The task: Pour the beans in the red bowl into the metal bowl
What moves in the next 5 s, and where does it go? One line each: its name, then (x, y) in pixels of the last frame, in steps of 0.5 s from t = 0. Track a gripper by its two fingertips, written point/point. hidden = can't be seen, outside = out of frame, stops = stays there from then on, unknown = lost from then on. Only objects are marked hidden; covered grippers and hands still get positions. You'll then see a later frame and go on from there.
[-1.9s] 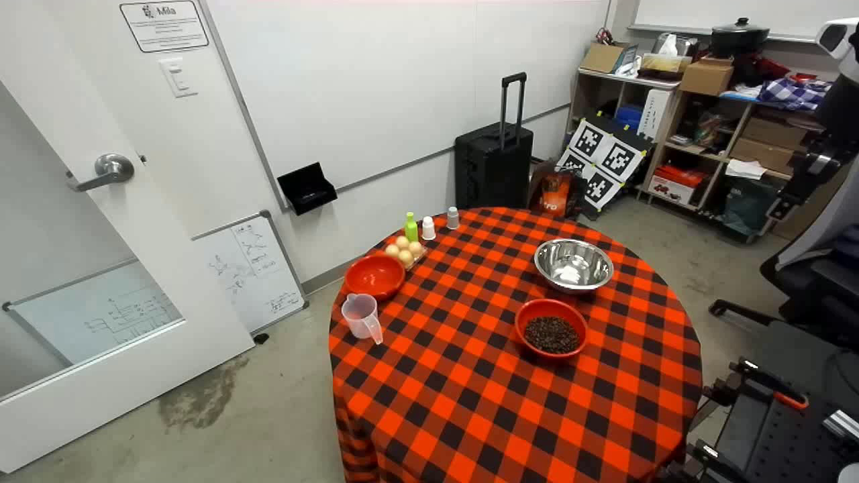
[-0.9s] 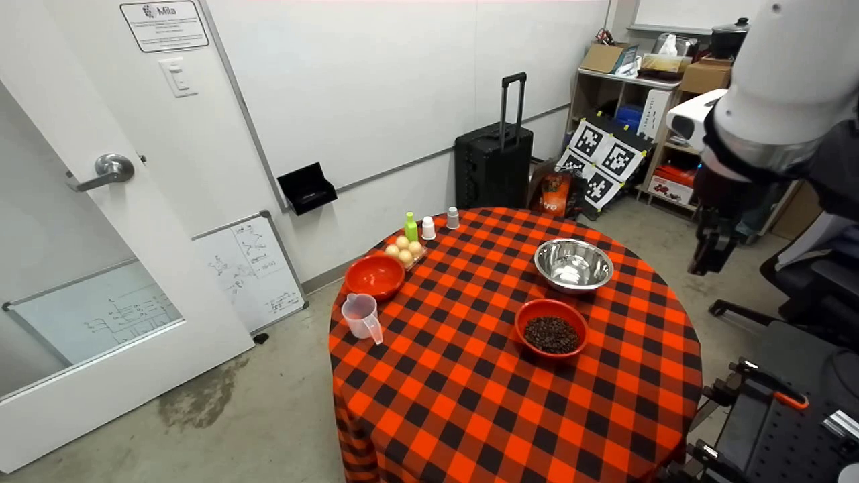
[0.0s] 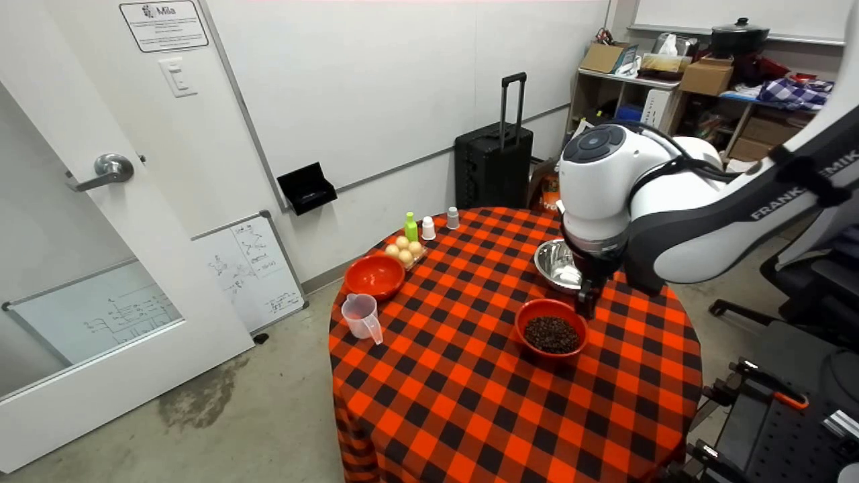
red bowl of beans: (552, 330) (552, 330) (552, 330) (552, 330) (552, 330) (551, 327) (552, 315) (551, 313) (546, 309) (550, 289) (555, 269)
gripper: (605, 278)/(588, 314) (566, 316)/(560, 357) (559, 330)/(552, 370) (557, 334)/(550, 371) (551, 342)/(548, 358) (548, 347)/(547, 350) (550, 333)/(550, 336) (551, 332)/(550, 335) (541, 334)/(540, 338) (545, 311)/(544, 314) (552, 274)/(551, 276)

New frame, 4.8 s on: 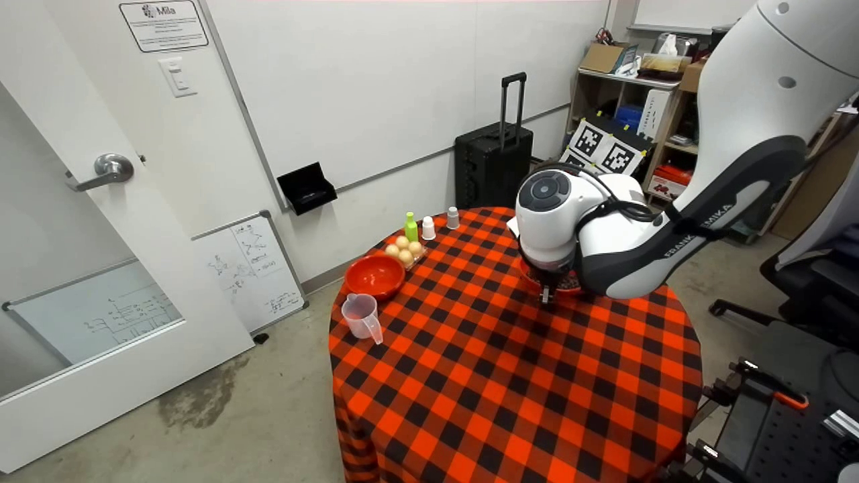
red bowl of beans: (556, 272) (555, 265) (554, 259) (551, 258) (545, 256) (537, 255) (534, 254) (535, 253) (542, 250) stops
gripper: (550, 290)/(549, 293) (553, 261)/(552, 264) (548, 264)/(547, 266) (546, 252)/(544, 254) (540, 250)/(538, 251) (534, 245)/(532, 244) (534, 240)/(532, 239) (535, 242)/(534, 241) (540, 240)/(538, 240) (547, 244)/(545, 245) (562, 241)/(561, 243)

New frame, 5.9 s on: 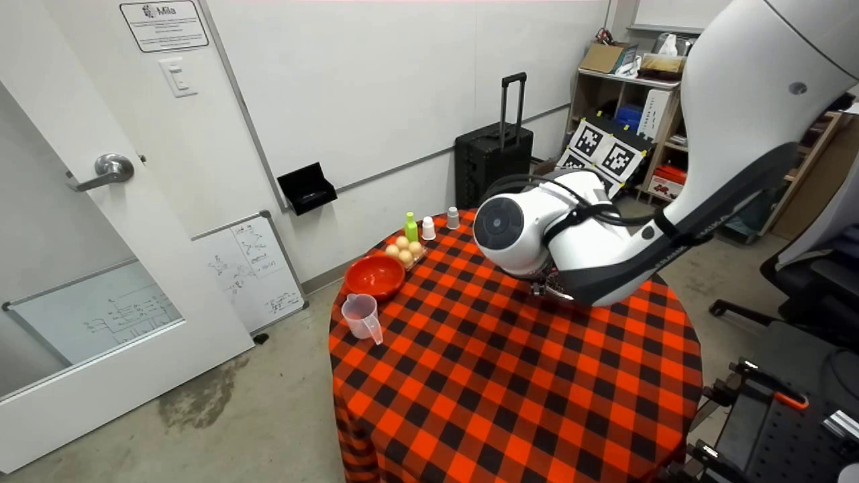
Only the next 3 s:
red bowl of beans: (542, 263) (542, 305) (542, 342) (537, 341) stops
gripper: (542, 268)/(542, 271) (533, 310)/(534, 313) (538, 347)/(538, 350) (532, 362)/(532, 365) (526, 349)/(525, 371) (535, 308)/(522, 348) (567, 263)/(553, 301)

